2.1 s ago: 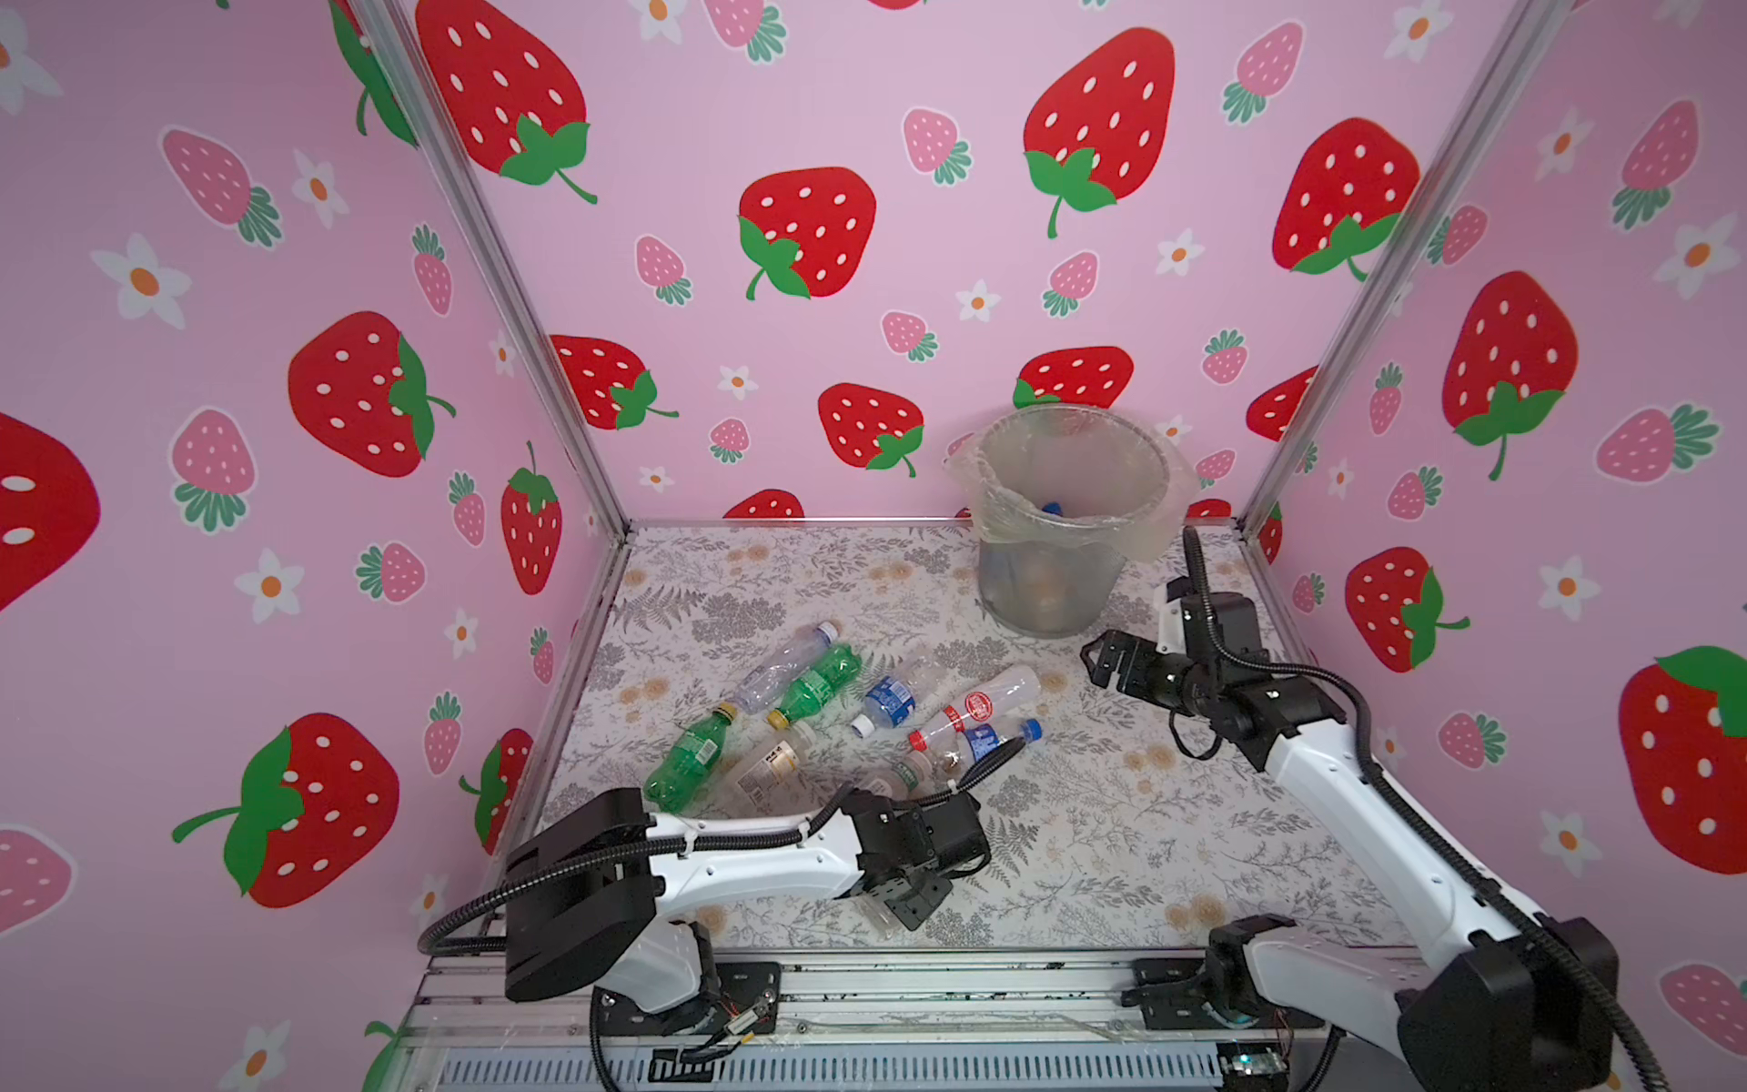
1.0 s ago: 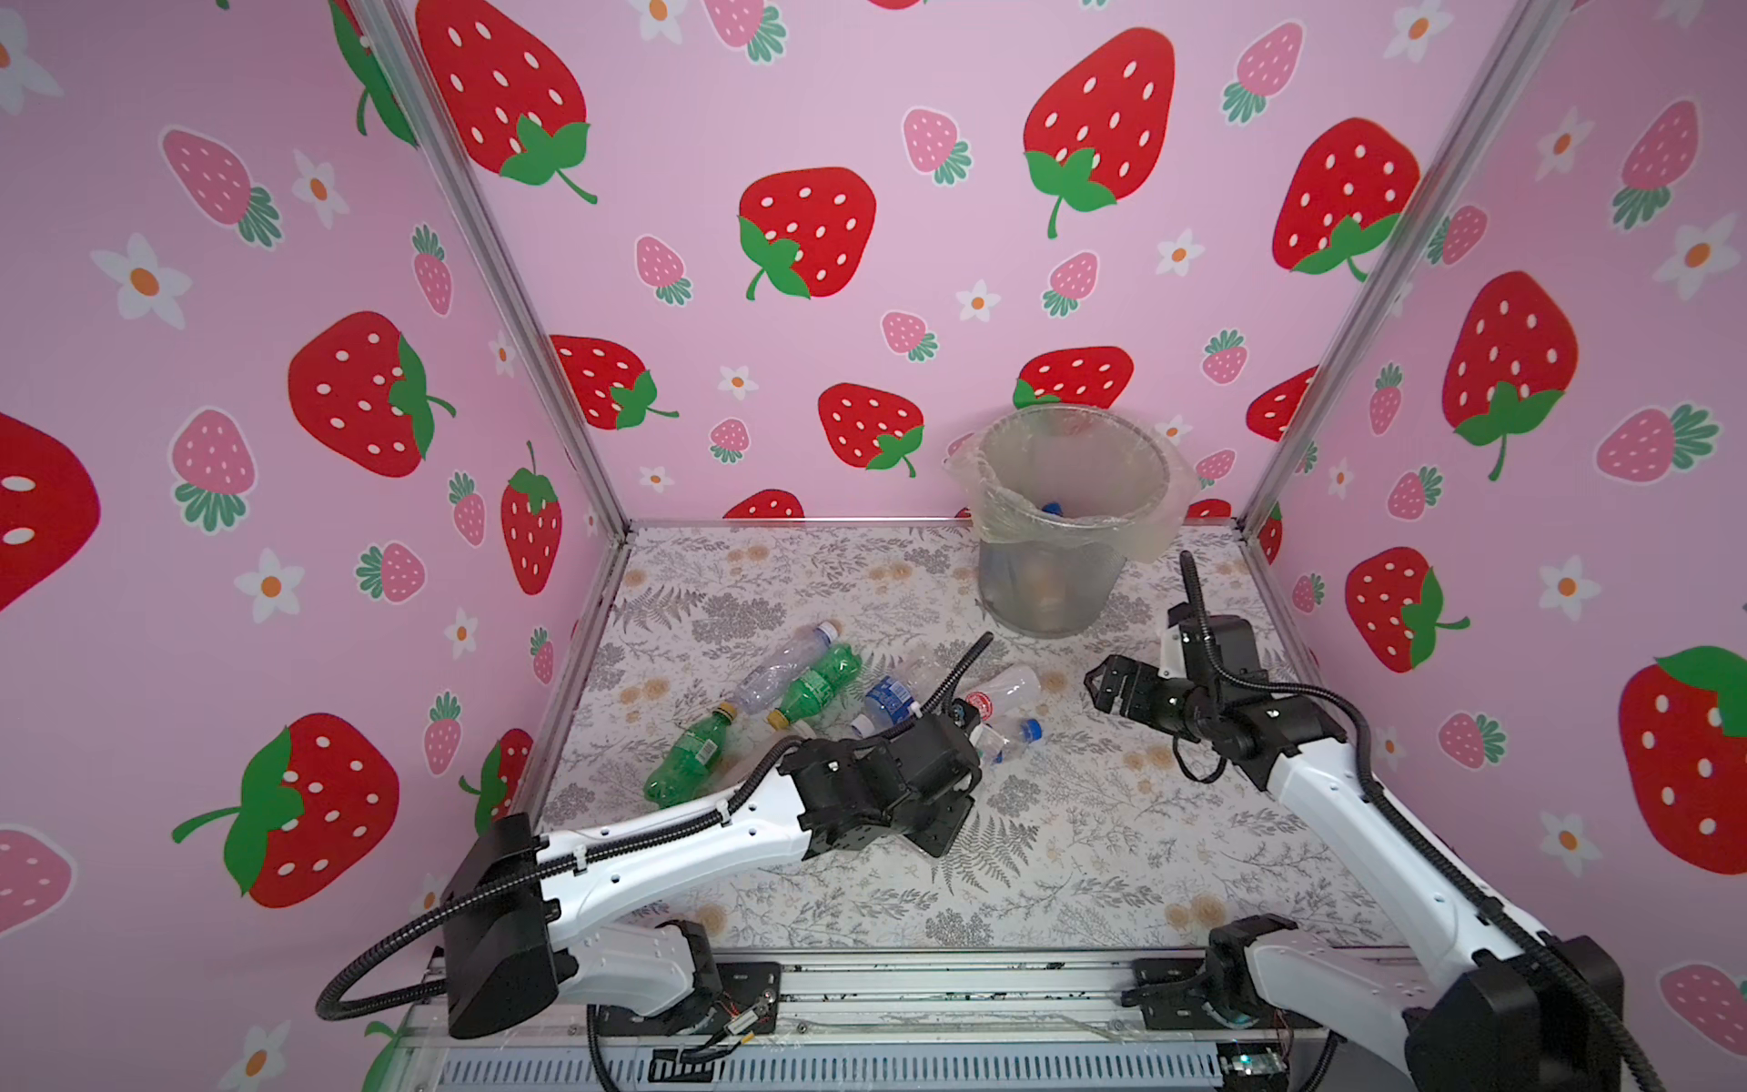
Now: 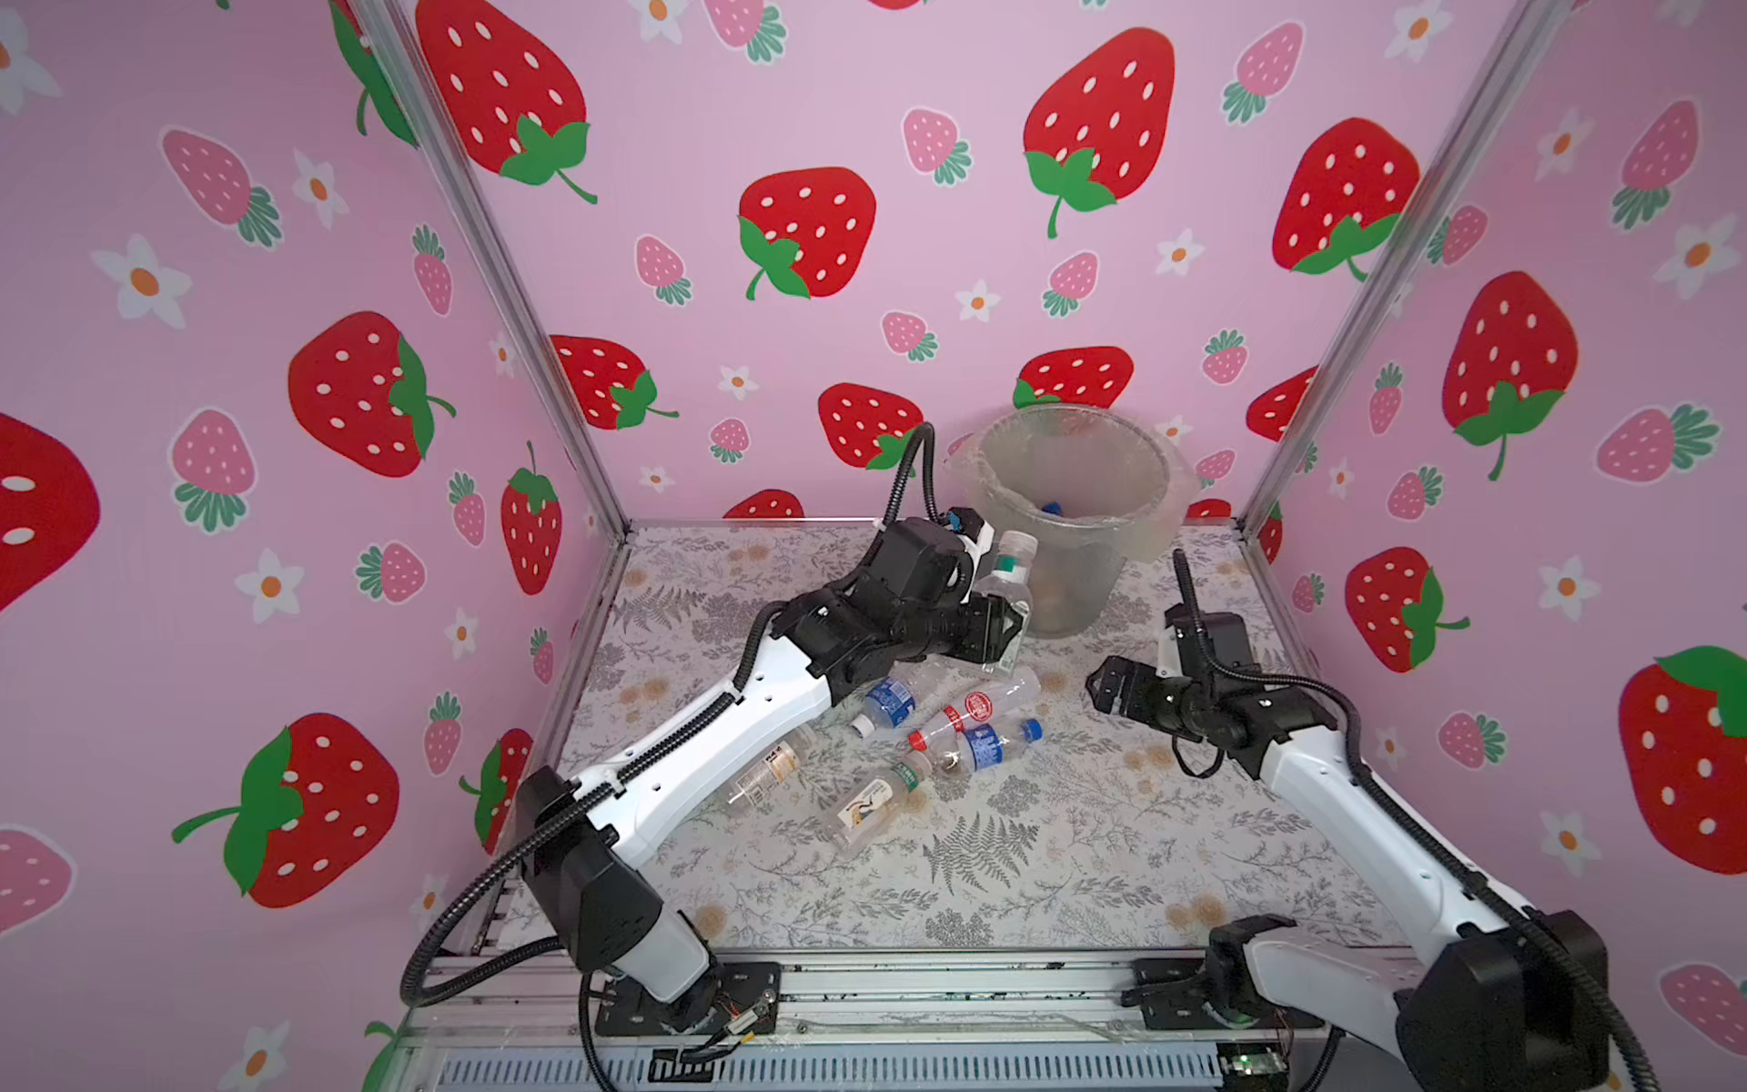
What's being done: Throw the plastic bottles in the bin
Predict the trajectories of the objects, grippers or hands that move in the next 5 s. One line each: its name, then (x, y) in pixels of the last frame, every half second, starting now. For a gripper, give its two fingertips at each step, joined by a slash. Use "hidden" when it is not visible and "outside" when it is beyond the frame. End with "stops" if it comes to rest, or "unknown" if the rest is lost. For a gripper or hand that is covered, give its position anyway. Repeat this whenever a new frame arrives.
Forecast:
clear bottle with white cap and green band: (1002, 592) (1026, 524) (1006, 541) (1023, 531) (1070, 491) hidden hidden hidden hidden hidden hidden
robot's left gripper: (986, 611)/(1020, 618) (1009, 539)/(1041, 540) (975, 583)/(1006, 584) (1013, 510)/(1044, 507) (1012, 457)/(1060, 436) (1002, 372)/(1057, 359) (954, 480)/(1015, 478) (907, 538)/(967, 534) (883, 606)/(943, 608) (863, 670)/(923, 674) (843, 684)/(905, 692)
robot's right gripper: (1088, 677)/(1146, 700) (1090, 675)/(1148, 699) (1090, 676)/(1147, 700) (1090, 680)/(1148, 704) (1092, 677)/(1150, 701) (1097, 679)/(1155, 703) (1097, 693)/(1153, 722) (1101, 687)/(1154, 724) (1101, 687)/(1152, 726) (1085, 690)/(1135, 728) (1040, 684)/(1088, 720)

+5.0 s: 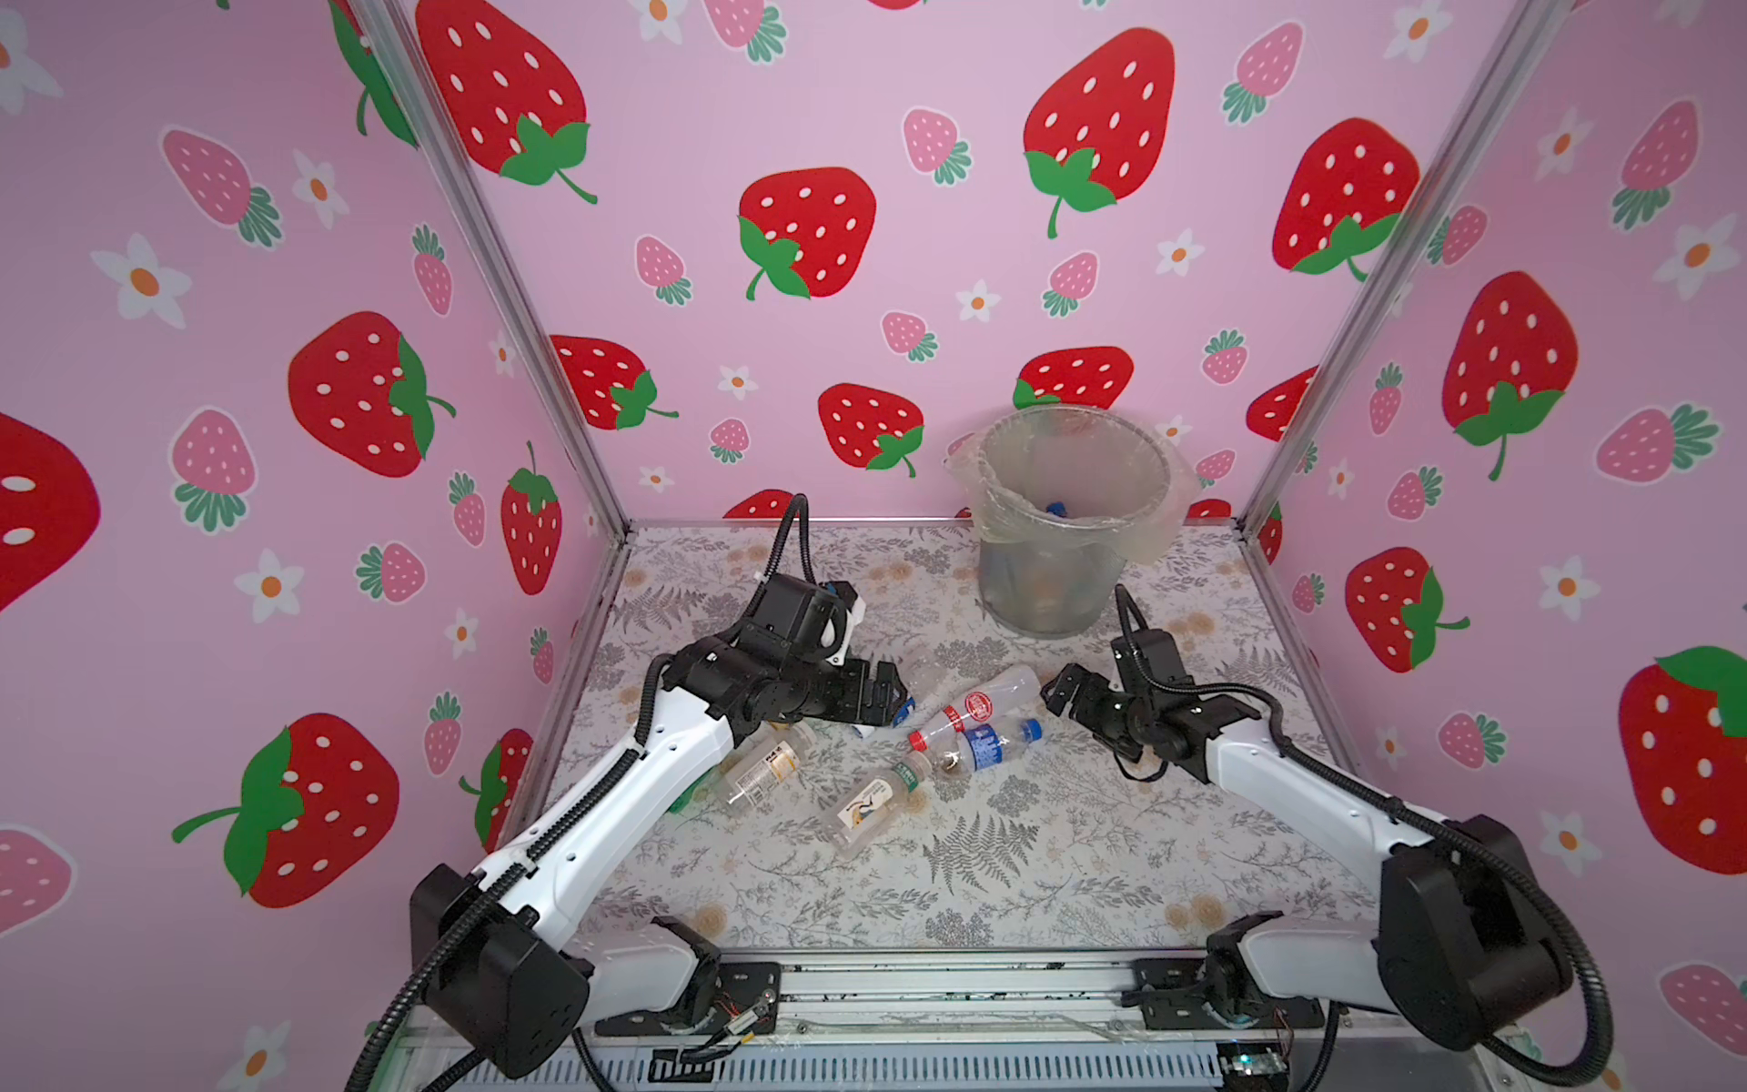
red-label bottle: (977, 707) (977, 707) (977, 707) (977, 707) (975, 709) (970, 700) (965, 664) (978, 649) (1009, 640) (1046, 631) (1103, 576)
robot's right gripper: (1042, 686)/(1090, 722) (1015, 673)/(1057, 710) (1008, 666)/(1042, 703) (1005, 657)/(1034, 692) (1008, 662)/(1029, 690) (1007, 661)/(1025, 686) (1005, 621)/(1020, 645) (1027, 602)/(1042, 626) (1059, 597)/(1079, 619) (1094, 581)/(1116, 603) (1174, 505)/(1197, 529)

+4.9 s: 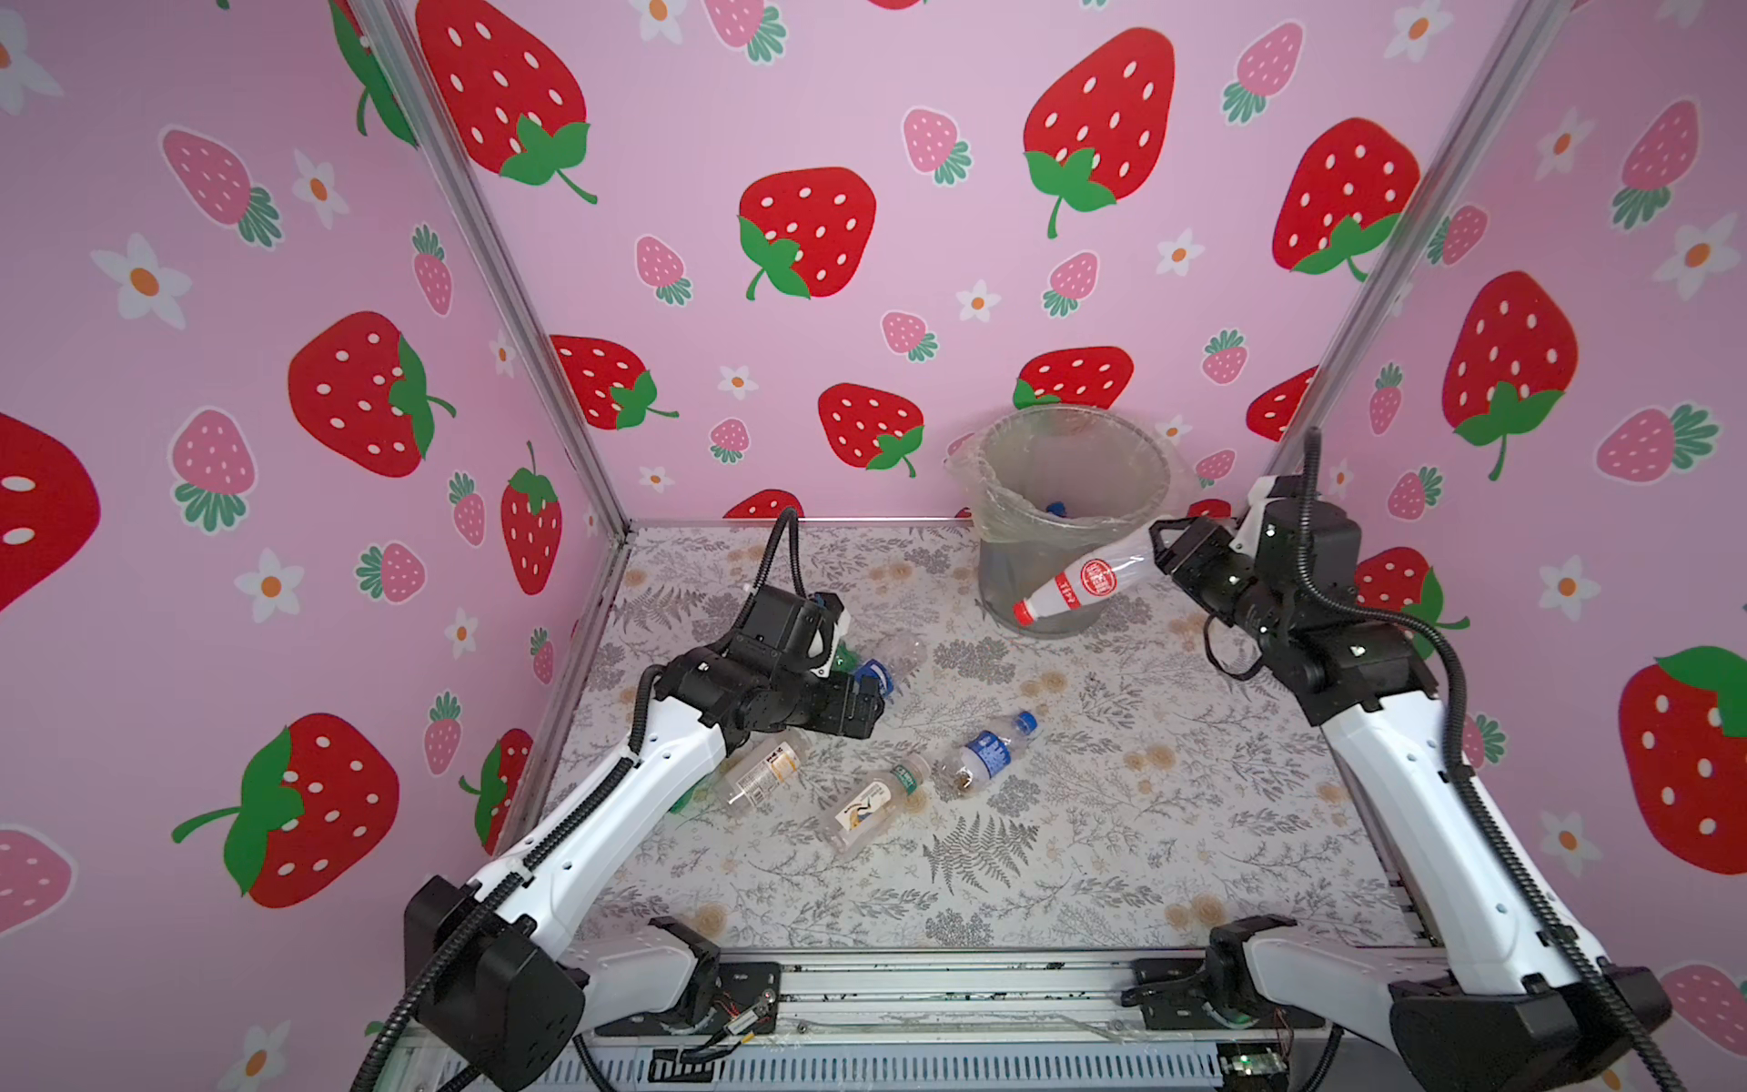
red-label bottle: (1092, 579) (1146, 564) (1140, 518) hidden hidden hidden hidden hidden hidden hidden hidden
robot's left gripper: (821, 690)/(884, 701) (820, 690)/(884, 701) (818, 689)/(881, 699) (809, 687)/(872, 693) (807, 685)/(870, 690) (808, 683)/(871, 688) (817, 699)/(878, 700) (835, 729)/(897, 730) (837, 752)/(900, 757) (842, 774)/(905, 782) (847, 793)/(908, 807)
robot's right gripper: (1155, 524)/(1178, 548) (1226, 505)/(1250, 531) (1219, 483)/(1242, 510) (1153, 365)/(1192, 416) (1163, 396)/(1205, 445) (1132, 504)/(1178, 545) (1119, 559)/(1167, 595) (1106, 609)/(1153, 643) (1096, 629)/(1143, 661) stops

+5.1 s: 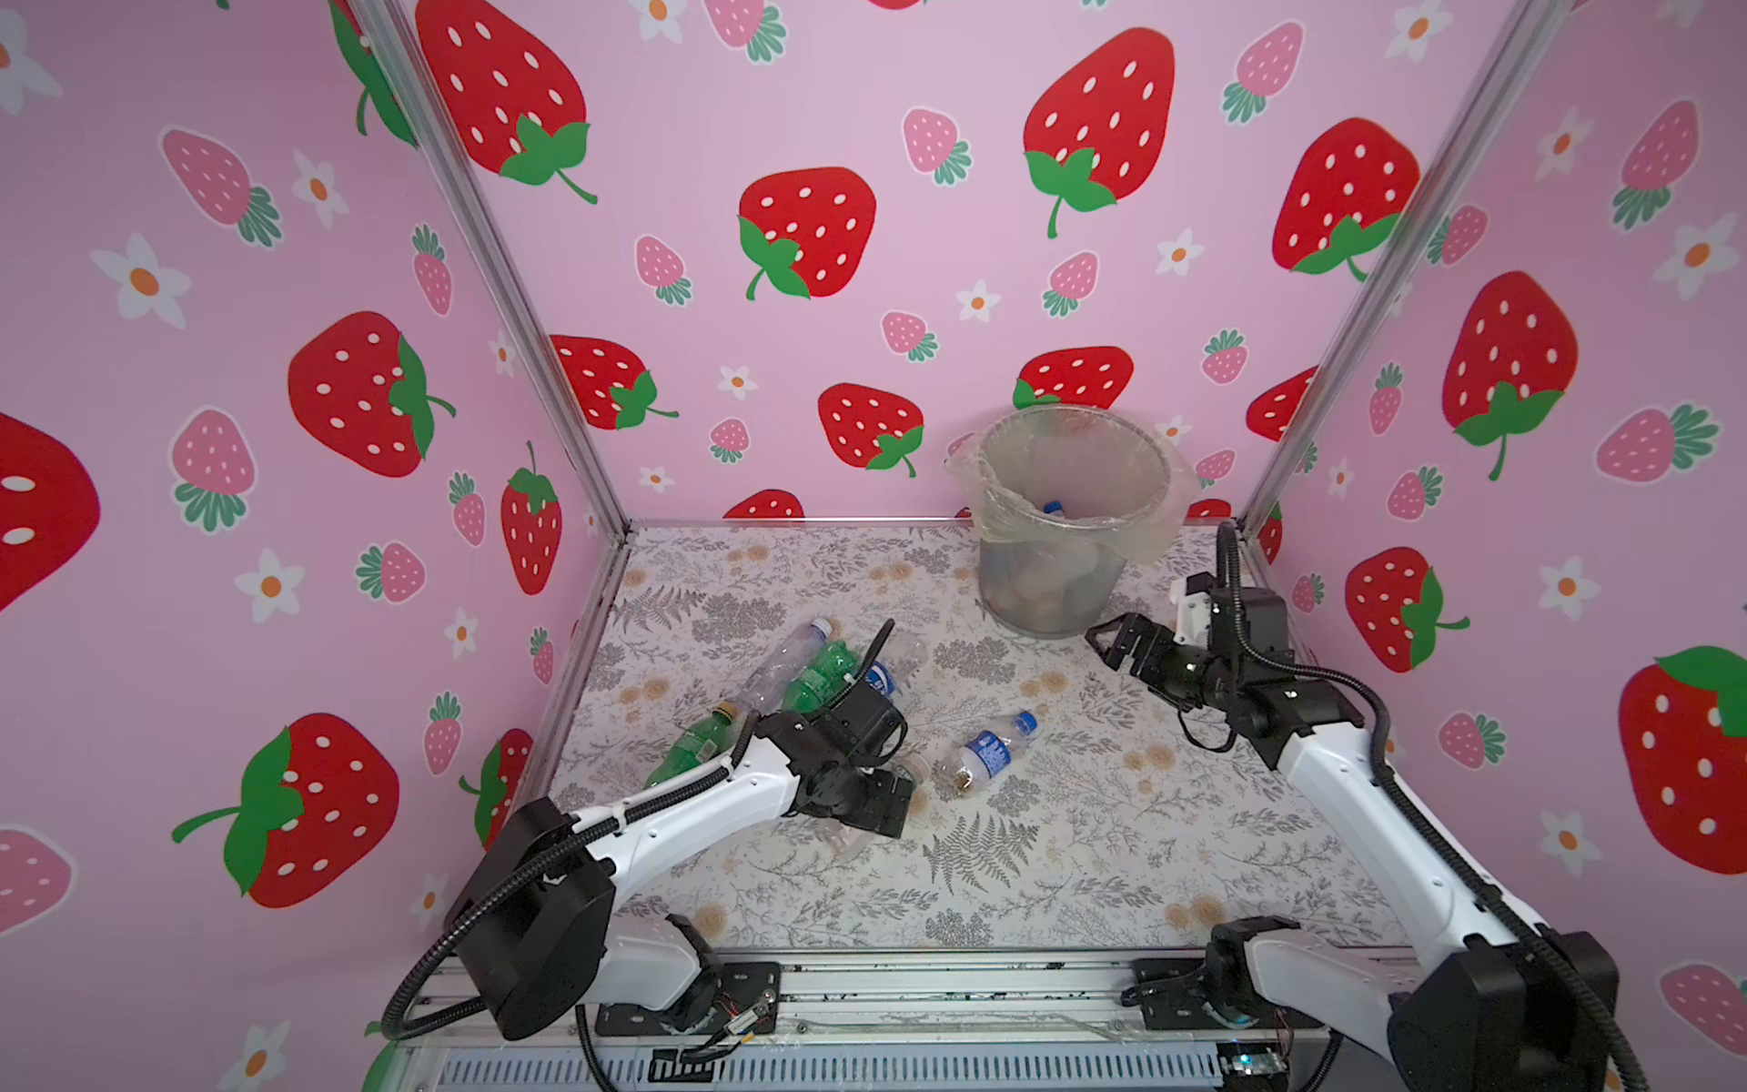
cream-label bottle with green neck: hidden hidden hidden hidden hidden (912, 715) (941, 650) (979, 582) (1009, 522) (1038, 492) (967, 564)
robot's left gripper: (847, 794)/(909, 808) (845, 805)/(902, 821) (854, 812)/(892, 823) (855, 815)/(890, 824) (862, 800)/(896, 808) (889, 742)/(924, 748) (921, 686)/(955, 692) (954, 616)/(988, 620) (981, 537)/(1013, 537) (1018, 521)/(1045, 516) (944, 609)/(974, 606)
robot's right gripper: (1089, 631)/(1133, 662) (1088, 631)/(1133, 663) (1088, 632)/(1132, 663) (1088, 633)/(1132, 665) (1086, 642)/(1130, 673) (1084, 655)/(1129, 688) (1086, 660)/(1132, 691) (1085, 672)/(1132, 703) stops

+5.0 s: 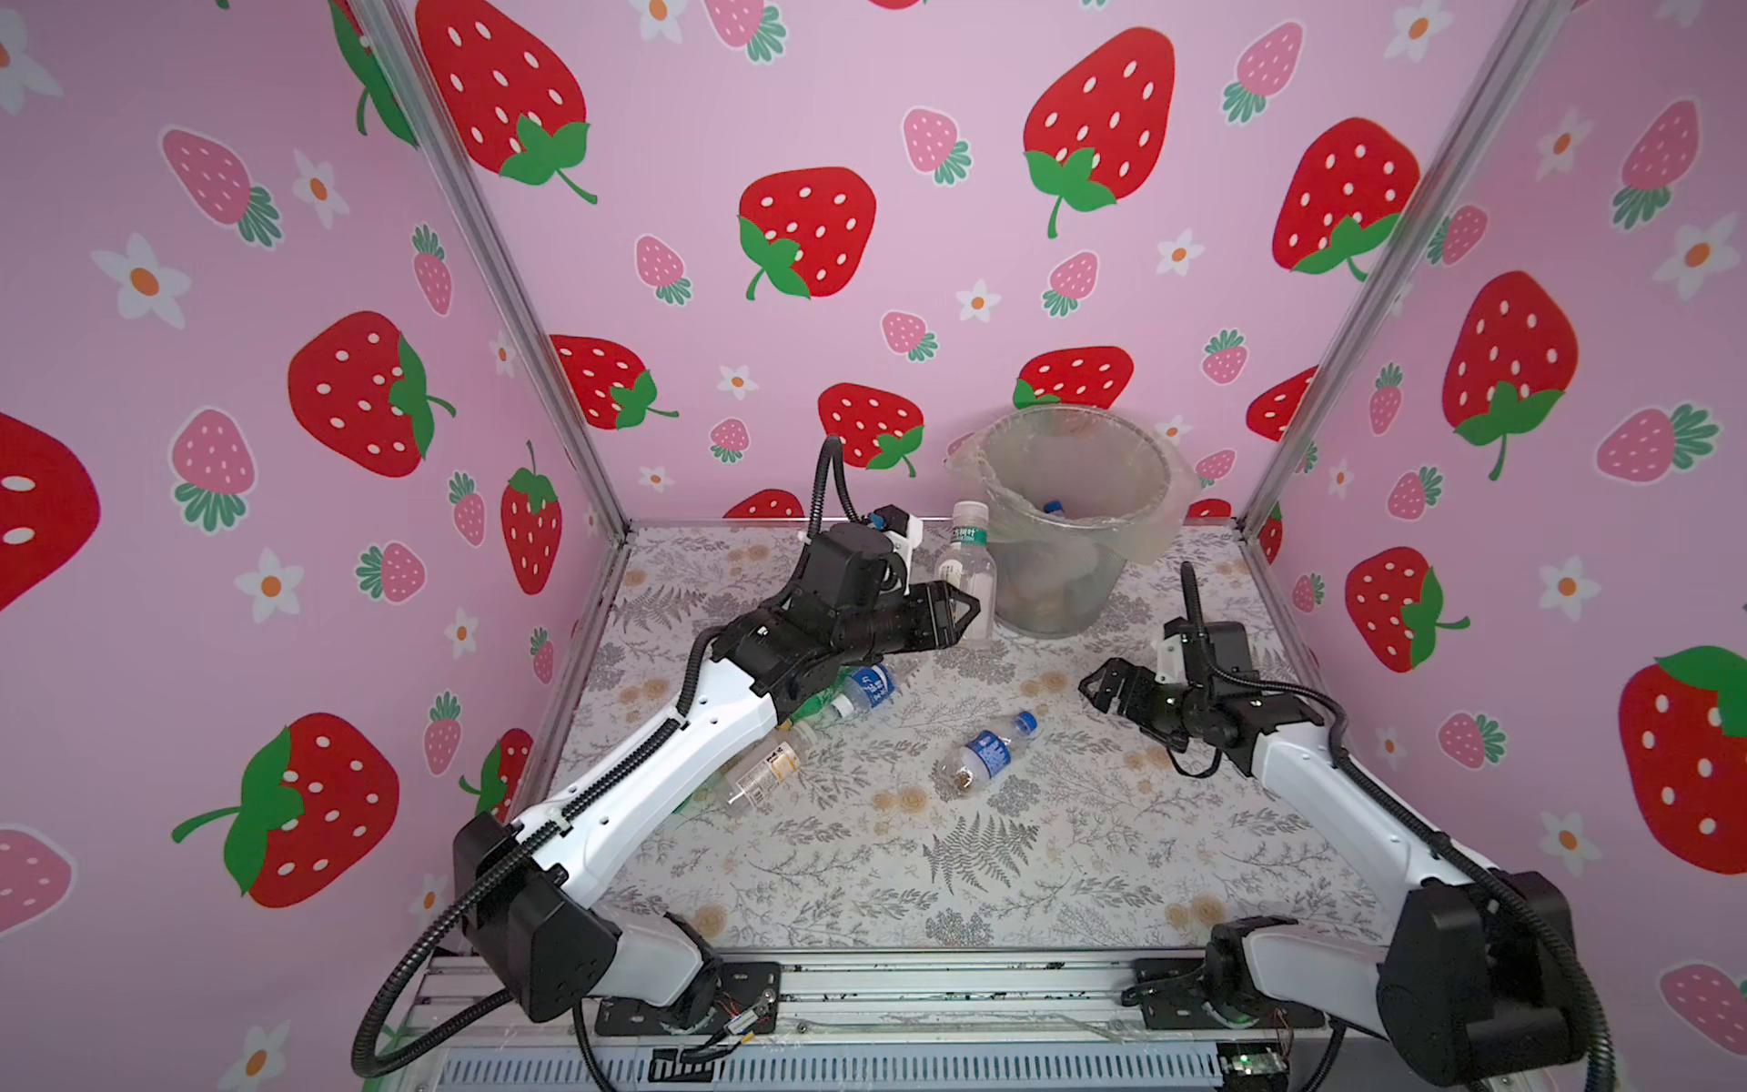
cream-label bottle with green neck: (964, 571) (1018, 472) (1065, 497) (1035, 502) stops
robot's left gripper: (946, 606)/(976, 603) (997, 508)/(1029, 506) (993, 451)/(1043, 433) (995, 374)/(1054, 366) (952, 478)/(1013, 477) (880, 528)/(942, 528) (814, 617)/(875, 610) (781, 671)/(843, 662) (771, 676)/(835, 667) stops
robot's right gripper: (1083, 680)/(1131, 711) (1083, 681)/(1132, 712) (1090, 664)/(1140, 694) (1095, 669)/(1145, 699) (1101, 678)/(1150, 712) (1105, 680)/(1151, 719) (1089, 686)/(1135, 728) (1067, 698)/(1115, 740) (1043, 711)/(1090, 753) (1027, 722)/(1074, 764) (997, 706)/(1042, 747)

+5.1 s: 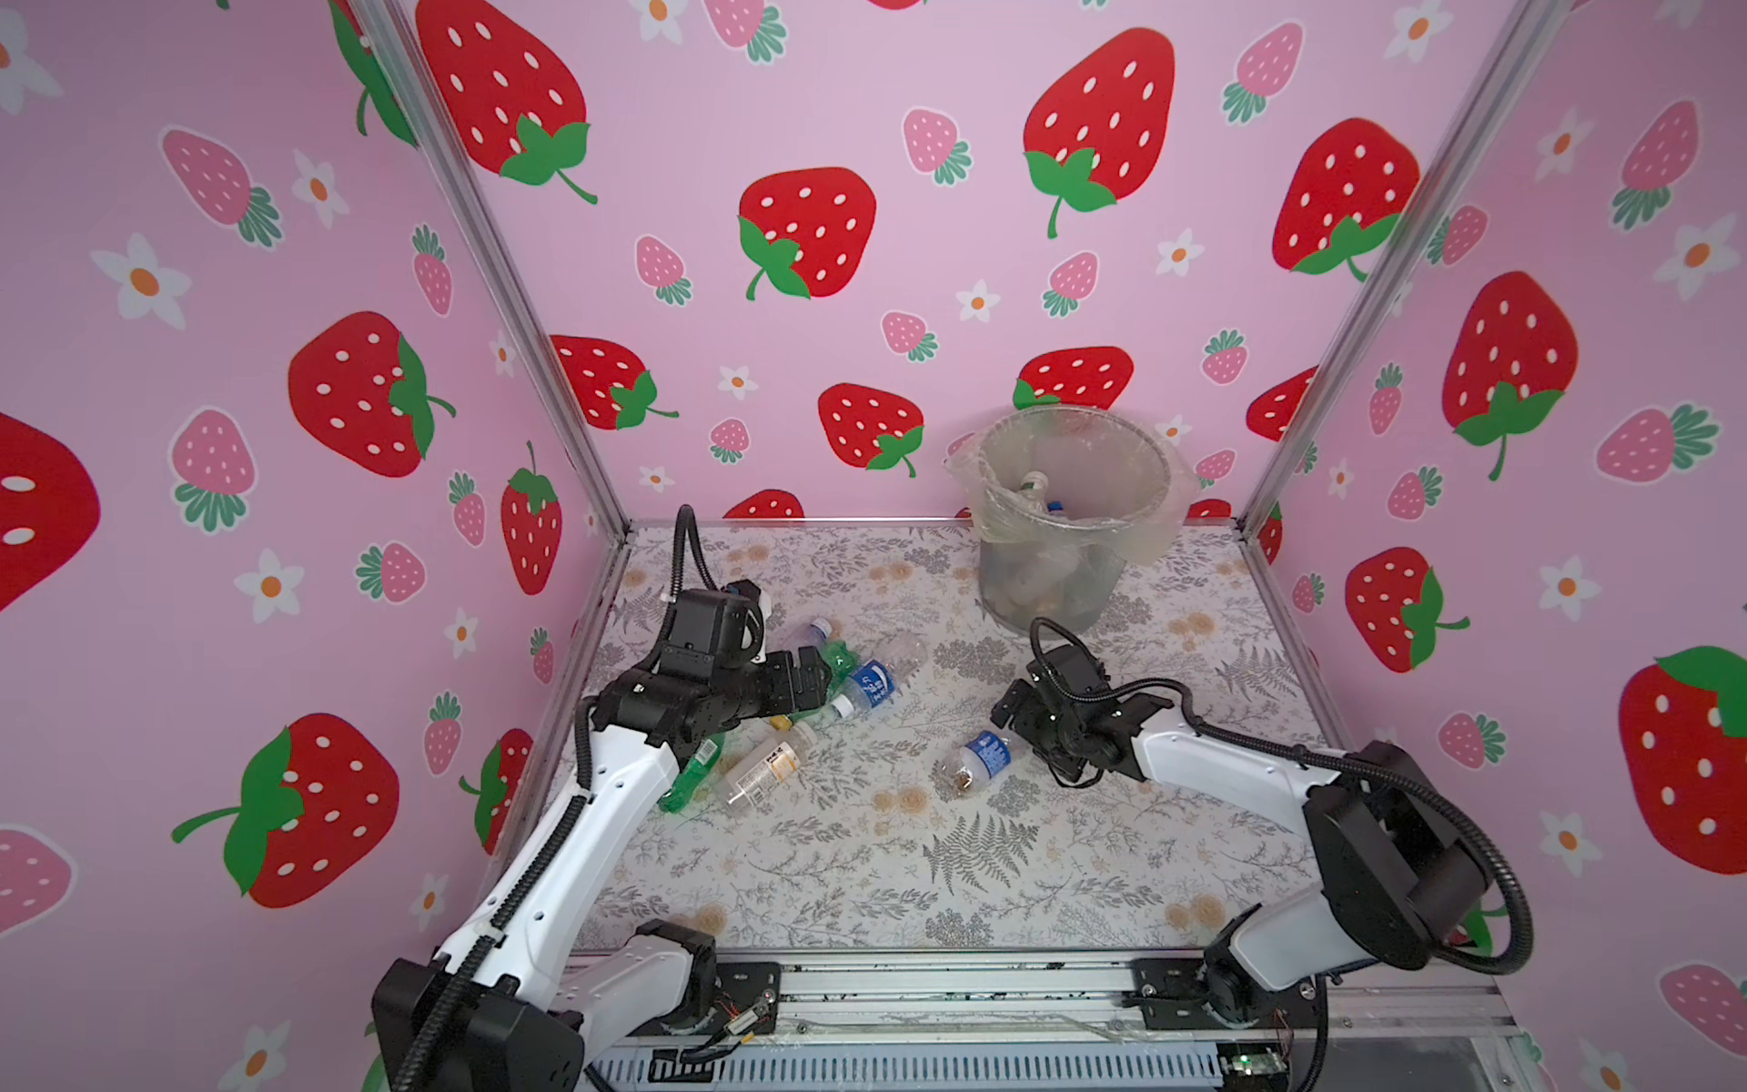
blue-label bottle with blue cap: (983, 756) (983, 756) (983, 756) (983, 759) (983, 759) (994, 740) (1022, 691) (1059, 624) (1080, 541) (1095, 543) (1110, 567)
robot's right gripper: (993, 705)/(1037, 746) (982, 714)/(1023, 753) (981, 717)/(1018, 752) (985, 725)/(1012, 752) (988, 723)/(1014, 747) (992, 707)/(1018, 731) (1026, 668)/(1052, 692) (1056, 596)/(1083, 619) (1088, 502)/(1117, 526) (1110, 483)/(1141, 507) (1145, 571)/(1173, 596)

